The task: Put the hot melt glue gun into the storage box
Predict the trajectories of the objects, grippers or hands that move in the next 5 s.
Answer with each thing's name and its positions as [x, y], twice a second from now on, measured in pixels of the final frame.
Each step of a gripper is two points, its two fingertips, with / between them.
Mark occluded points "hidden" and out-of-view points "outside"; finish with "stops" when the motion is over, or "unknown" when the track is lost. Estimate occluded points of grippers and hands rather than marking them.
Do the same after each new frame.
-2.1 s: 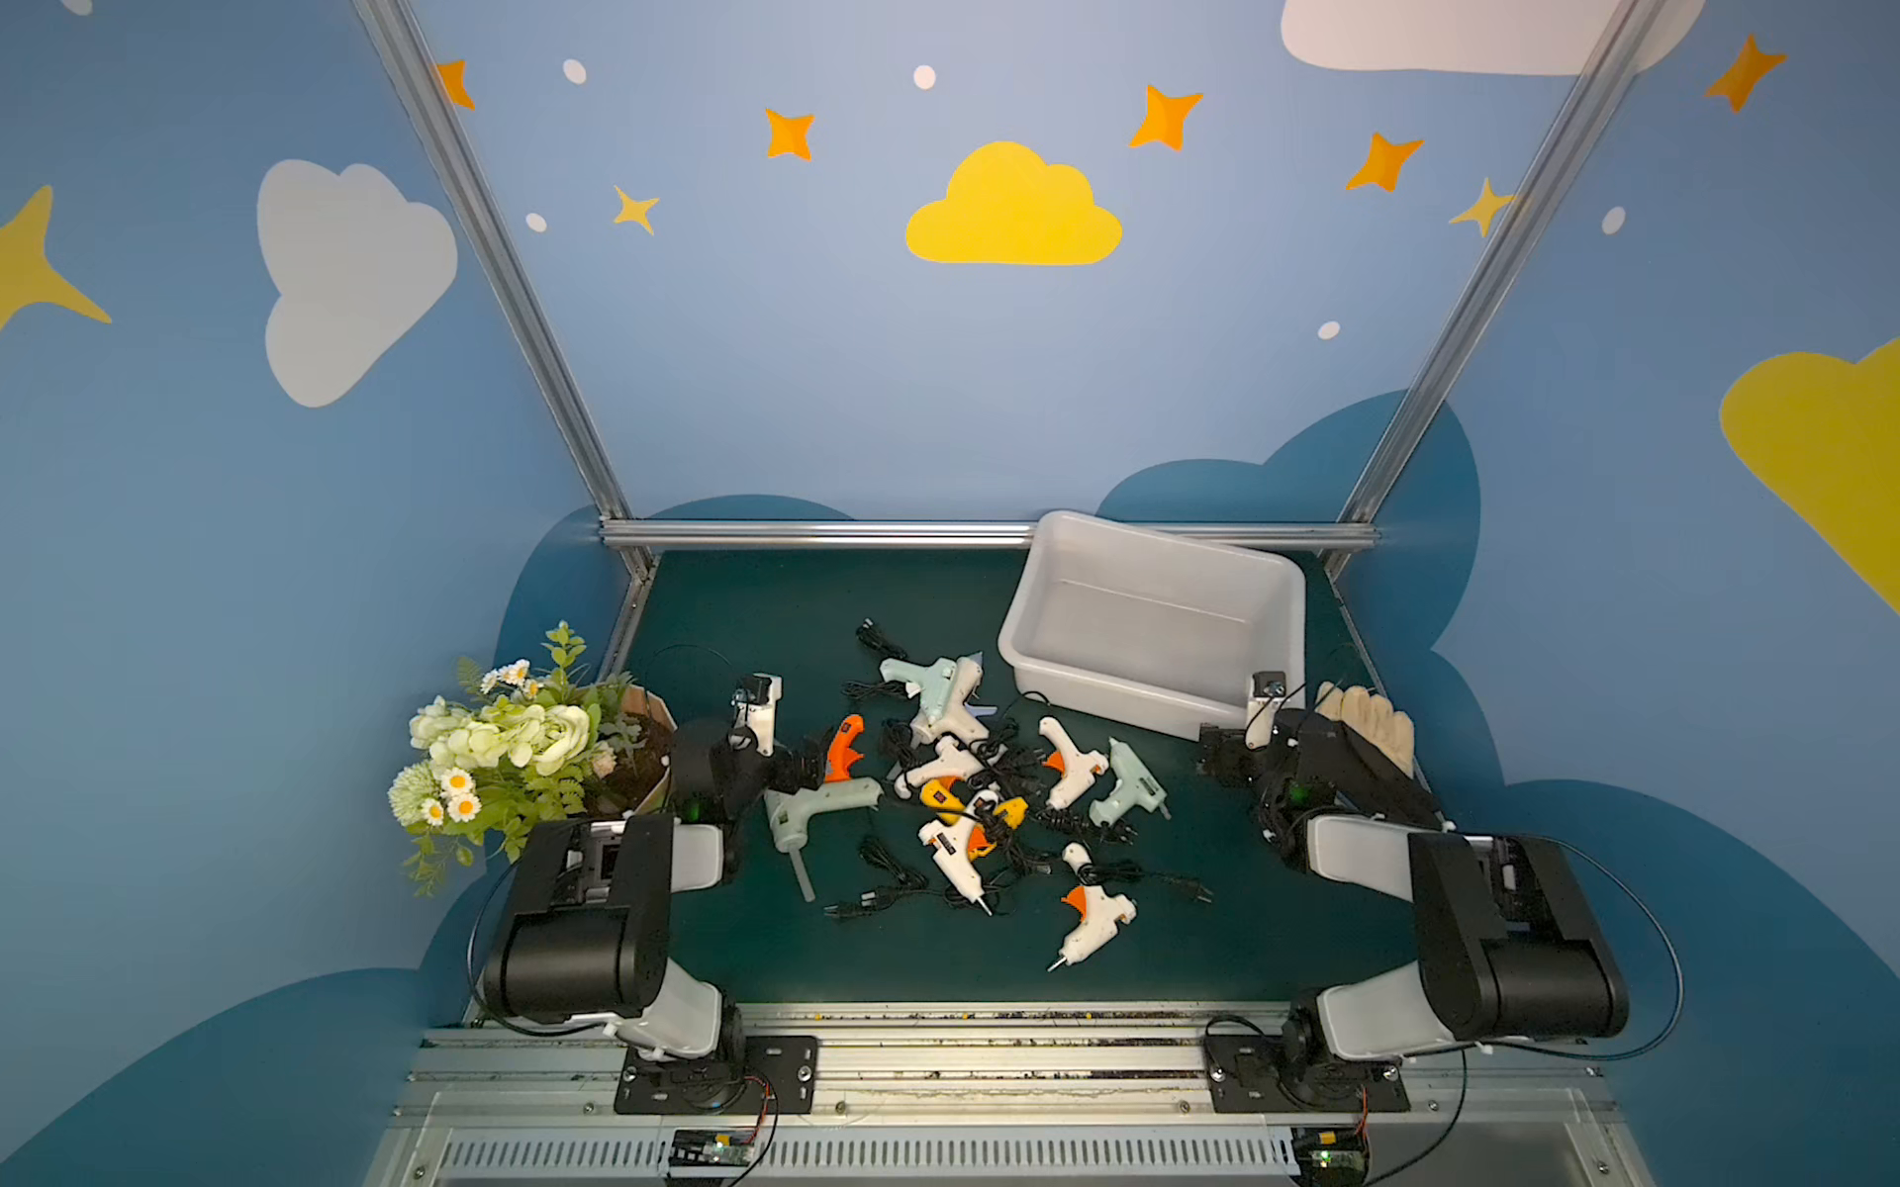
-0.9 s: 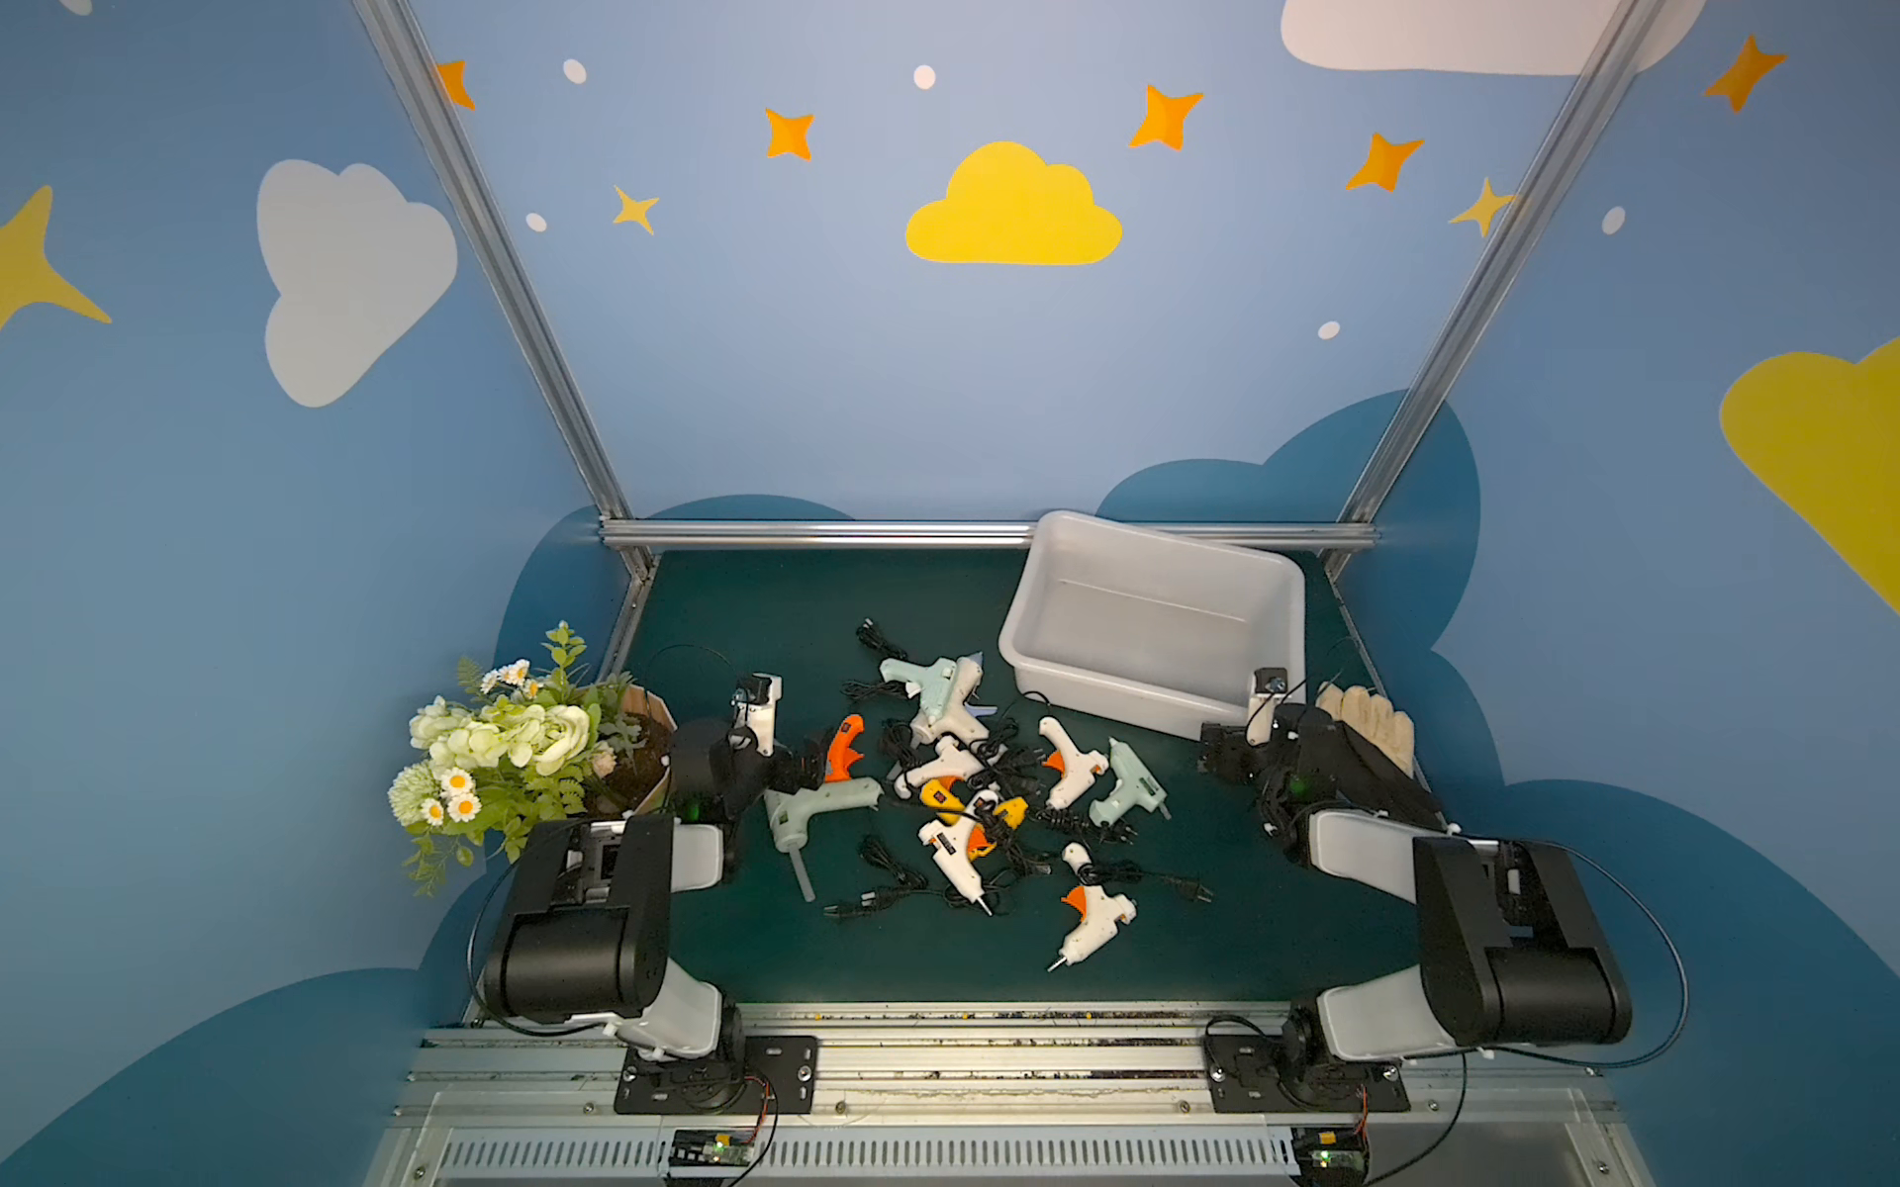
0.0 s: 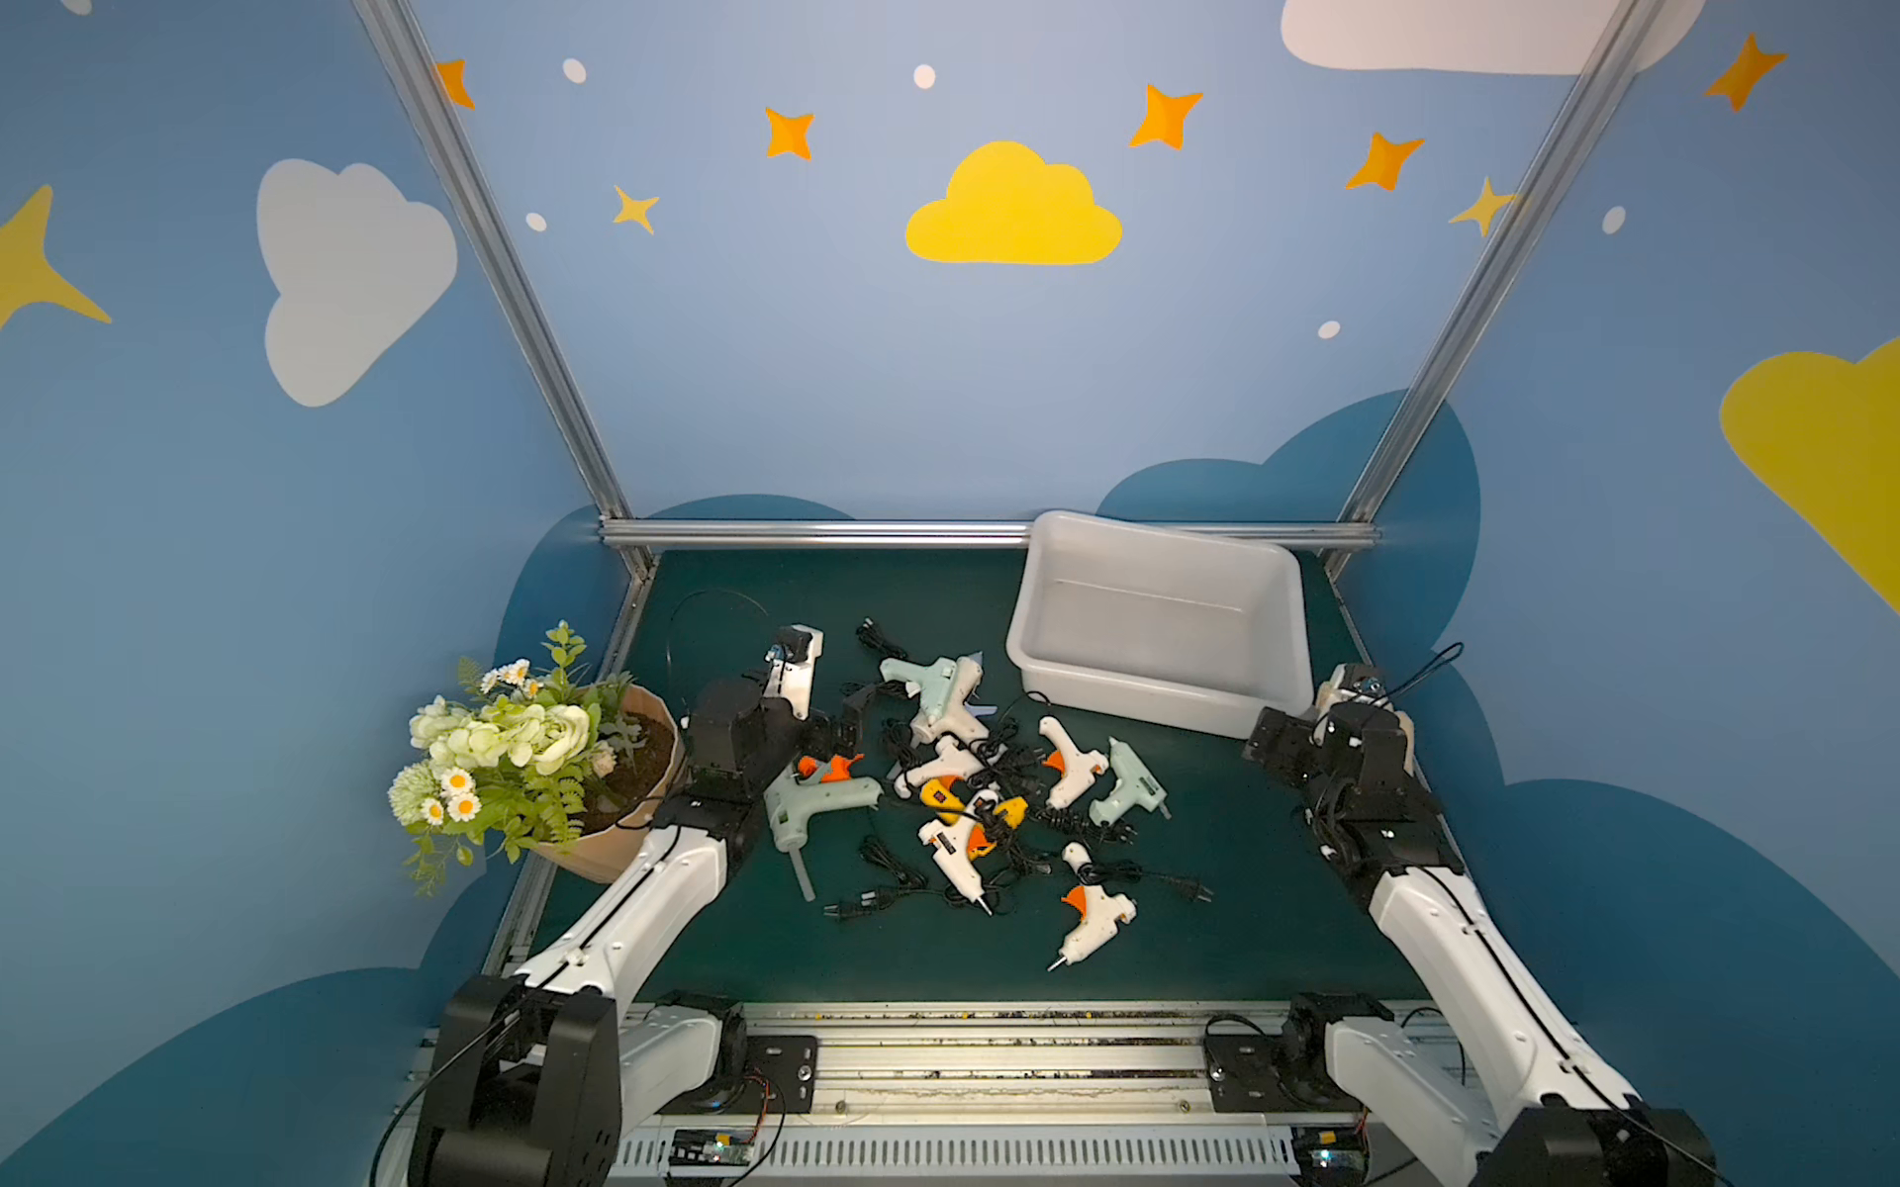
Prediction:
small mint glue gun: [1131, 783] [1131, 783] [1125, 783] [1125, 786] [1127, 791] [1130, 802] [1131, 792] [1145, 733] [1155, 650] [1219, 480] [1294, 329]
left gripper: [858, 712]/[855, 748] [908, 733]/[902, 775] [873, 795]/[876, 831] [875, 800]/[878, 833] [879, 798]/[882, 834] [879, 798]/[882, 834] [876, 798]/[879, 834] [872, 795]/[875, 830] [870, 792]/[873, 828] [876, 782]/[880, 818] [882, 772]/[888, 807]
right gripper: [1247, 754]/[1262, 715] [1179, 795]/[1187, 751] [1137, 825]/[1140, 786] [1126, 807]/[1120, 771] [1124, 806]/[1114, 770] [1127, 817]/[1116, 781] [1128, 817]/[1119, 783] [1142, 787]/[1138, 748] [1152, 728]/[1150, 684] [1203, 570]/[1200, 521] [1266, 424]/[1262, 373]

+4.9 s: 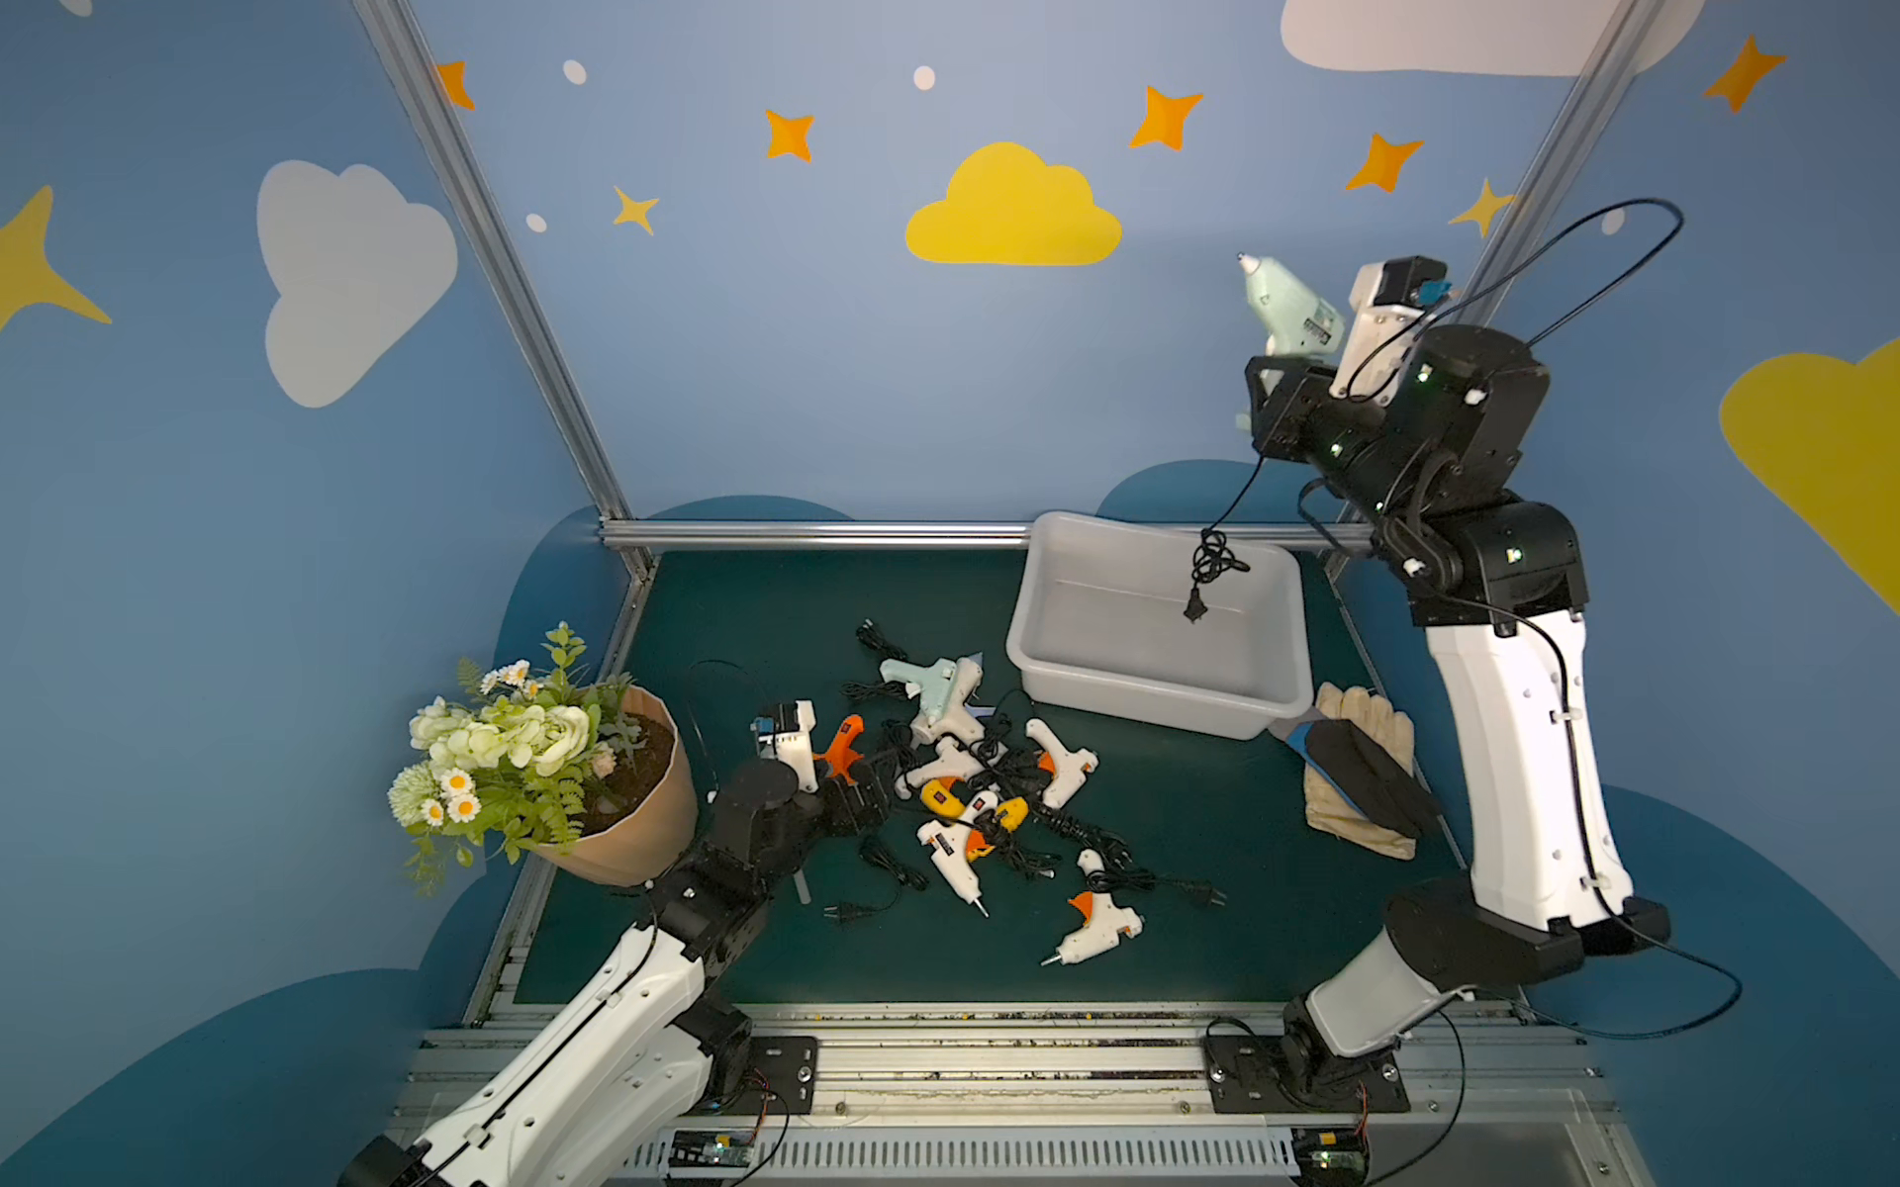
small mint glue gun: [1288, 323] [1315, 353] [1202, 516] [1132, 579] [1122, 595] [1130, 622] stops
right gripper: [1259, 424]/[1256, 371] [1294, 421]/[1288, 380] [1196, 558]/[1196, 528] [1134, 610]/[1131, 581] [1123, 620]/[1120, 590] [1125, 613]/[1122, 575] [1115, 636]/[1108, 588] [1077, 848]/[1052, 788] [1088, 921]/[1059, 864] [1094, 895]/[1070, 849] [1096, 883]/[1077, 848]

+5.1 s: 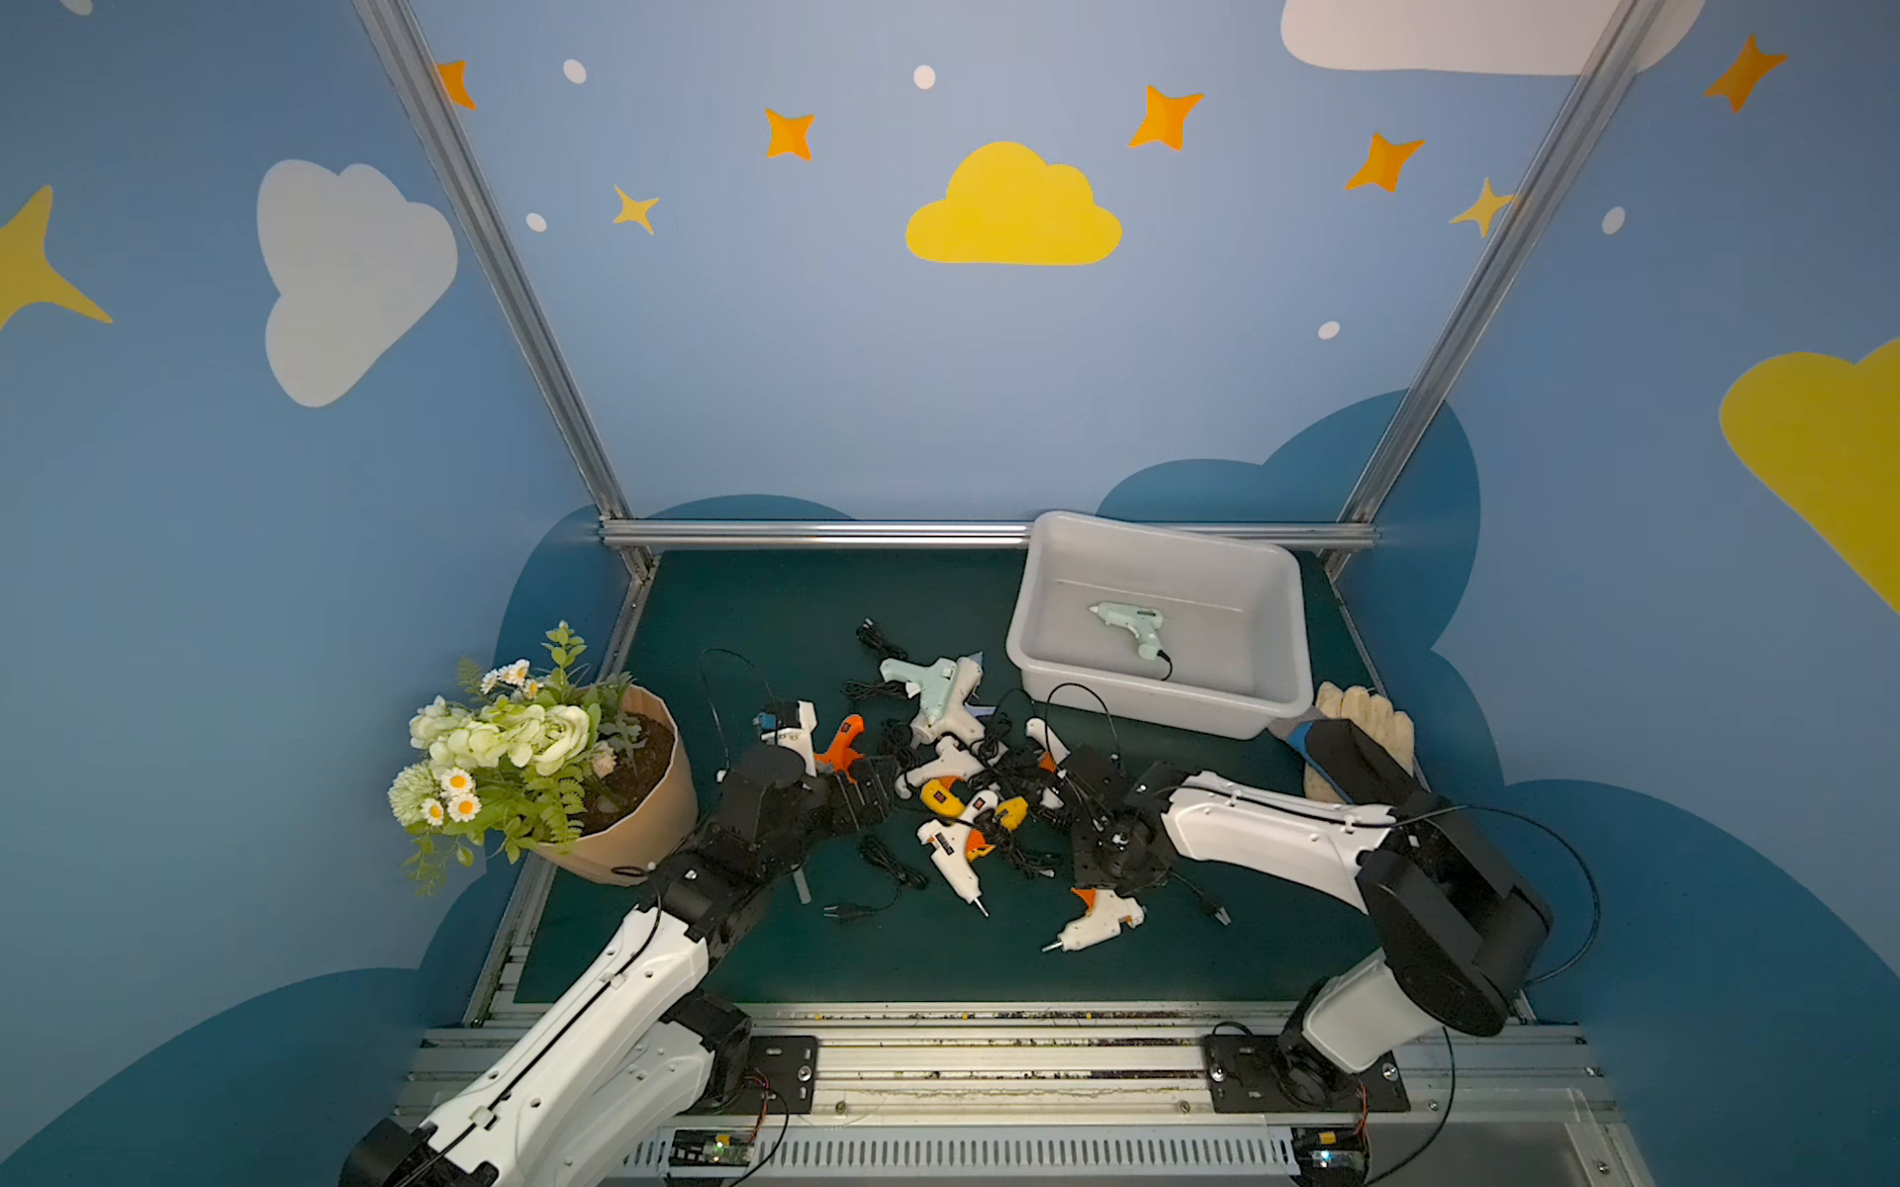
white glue gun with orange trigger: [1098, 914] [1089, 902] [1075, 899] [1087, 837] [1136, 708] [1179, 606] [1187, 611] [1150, 627] [1108, 644] stops
left gripper: [885, 769]/[891, 804] [885, 769]/[891, 804] [867, 777]/[873, 813] [852, 777]/[861, 819] [850, 773]/[859, 817] [850, 769]/[859, 816] [852, 770]/[861, 816] [852, 775]/[861, 817] [850, 779]/[859, 821] [838, 788]/[849, 829] [827, 798]/[838, 837]
right gripper: [1096, 881]/[1078, 849] [1089, 869]/[1072, 843] [1072, 872]/[1060, 840] [1113, 825]/[1107, 786] [1150, 698]/[1147, 663] [1182, 596]/[1182, 564] [1190, 596]/[1187, 569] [1152, 610]/[1152, 583] [1106, 628]/[1106, 600] [1100, 634]/[1102, 601] [1095, 641]/[1097, 602]

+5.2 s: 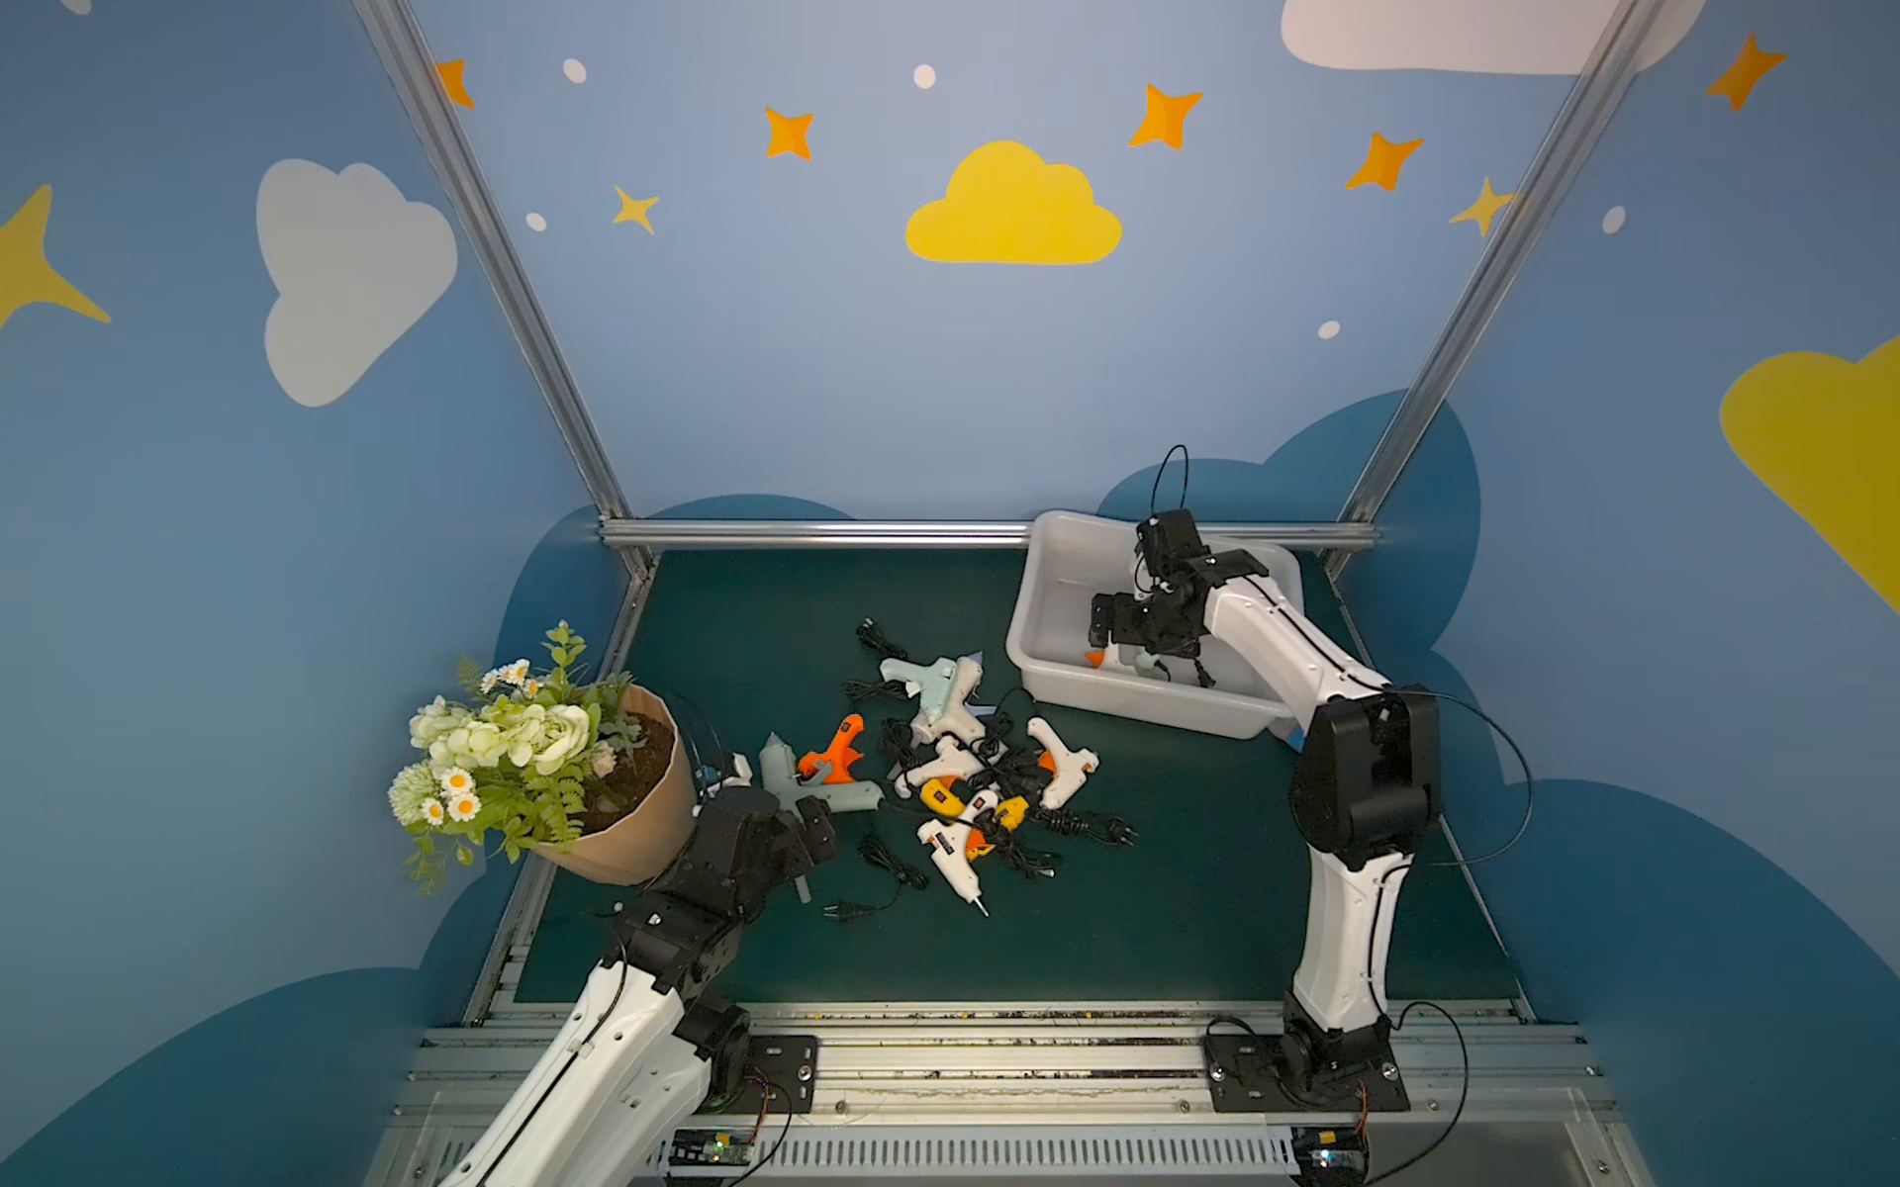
large mint glue gun: [807, 810] [807, 810] [807, 810] [823, 796] [833, 787] [837, 782] [842, 776] [859, 764] [886, 733] [913, 699] [918, 694]
left gripper: [822, 801]/[834, 840] [787, 784]/[806, 824] [794, 782]/[811, 821] [821, 766]/[836, 802] [829, 739]/[842, 772] [826, 730]/[838, 761] [825, 728]/[836, 758] [848, 709]/[853, 746] [886, 690]/[884, 734] [925, 673]/[916, 723] [938, 664]/[924, 719]
right gripper: [1092, 644]/[1096, 602] [1102, 685]/[1105, 640] [1104, 703]/[1107, 656] [1101, 707]/[1106, 658] [1099, 713]/[1103, 665] [1092, 721]/[1095, 672] [1080, 729]/[1083, 679] [1051, 741]/[1057, 695] [1010, 754]/[1014, 712] [966, 761]/[972, 721] [957, 747]/[968, 711]

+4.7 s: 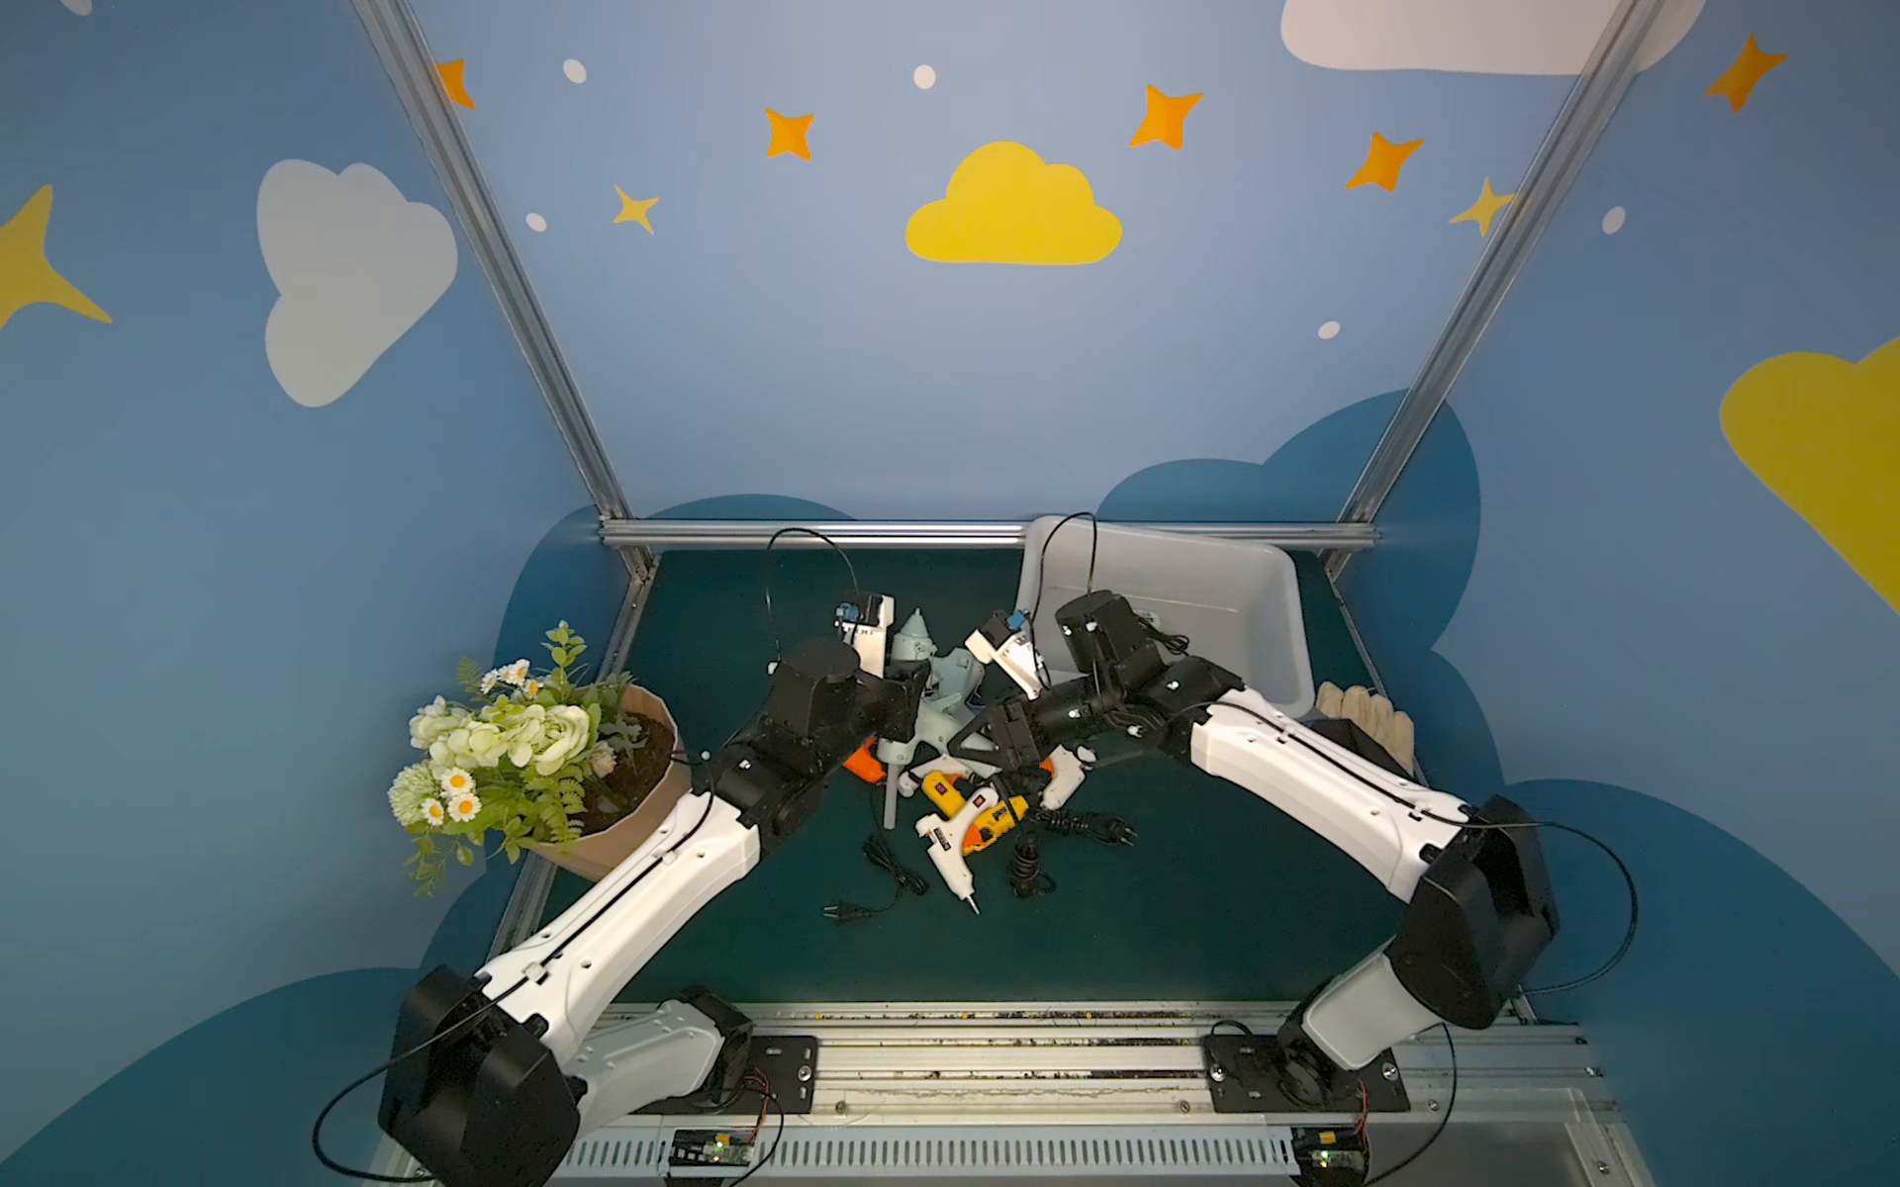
large mint glue gun: [914, 697] [919, 692] [1027, 582] [1111, 458] [1126, 468] [1105, 534] [1090, 579] [1092, 606] [1104, 614] stops
left gripper: [929, 671]/[917, 721] [942, 661]/[927, 719] [927, 675]/[905, 751] [915, 705]/[899, 772] [906, 723]/[896, 783] [894, 732]/[886, 791] [875, 745]/[873, 799] [873, 750]/[870, 801] [862, 767]/[864, 812] [858, 771]/[864, 816] [852, 782]/[860, 824]
right gripper: [959, 754]/[968, 712] [956, 744]/[968, 710] [1049, 652]/[1056, 624] [1113, 530]/[1117, 505] [1123, 525]/[1128, 502] [1108, 572]/[1117, 551] [1096, 608]/[1104, 588] [1096, 631]/[1104, 610] [1109, 638]/[1118, 614] [1141, 621]/[1144, 584] [1124, 631]/[1127, 584]

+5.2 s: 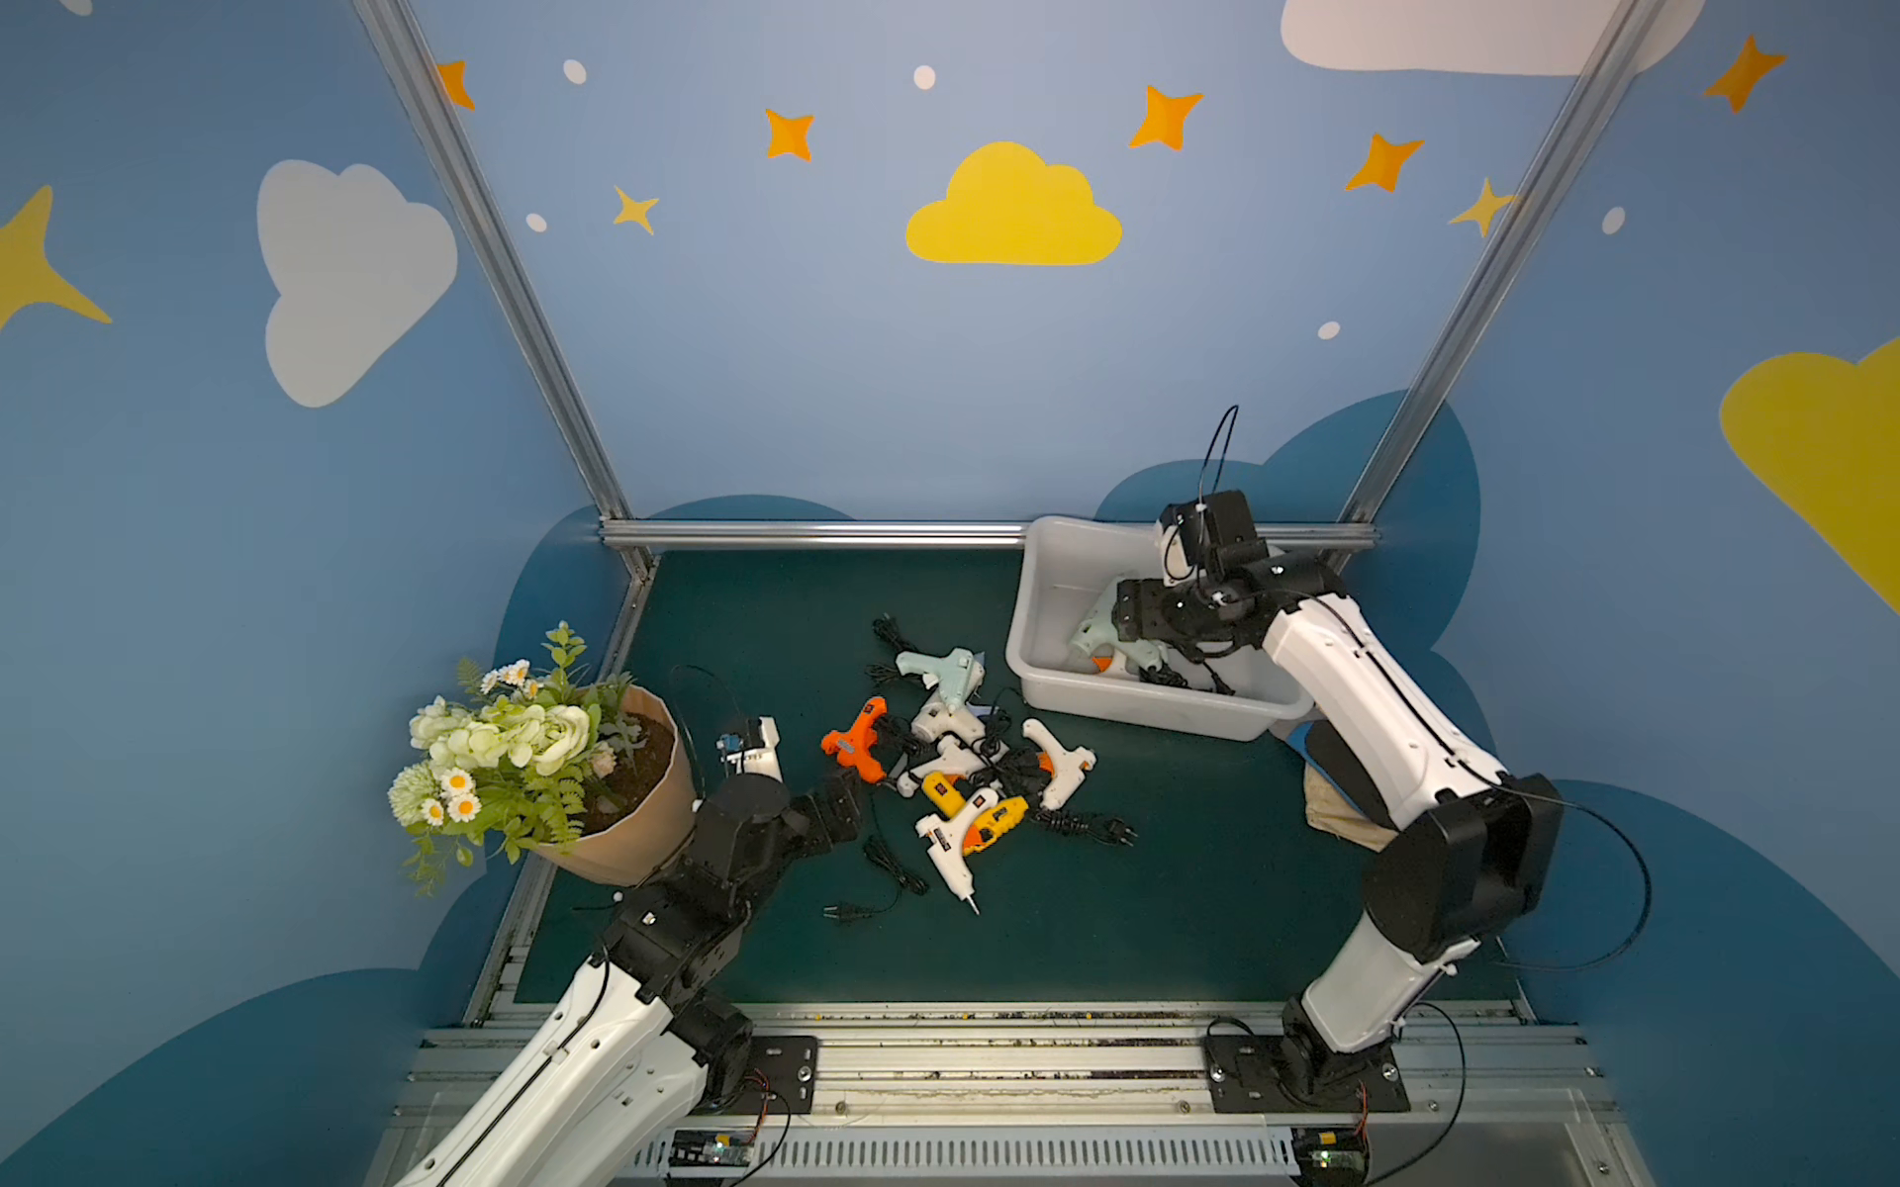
white glue gun with orange label: [953, 846] [953, 846] [953, 846] [957, 848] [964, 851] [977, 844] [984, 820] [1013, 739] [1126, 581] hidden hidden
left gripper: [849, 786]/[858, 828] [841, 798]/[853, 839] [821, 807]/[838, 845] [811, 810]/[829, 846] [811, 810]/[831, 846] [811, 810]/[831, 846] [811, 810]/[832, 846] [816, 810]/[837, 849] [822, 810]/[840, 851] stops
right gripper: [1116, 635]/[1119, 585] [1041, 801]/[1034, 747] [964, 887]/[947, 832] [939, 893]/[916, 844] [953, 886]/[927, 846] [971, 881]/[951, 848] [978, 865]/[961, 829] [1013, 786]/[1001, 747] [1112, 637]/[1106, 598] [1155, 617]/[1152, 575] [1187, 608]/[1187, 564]

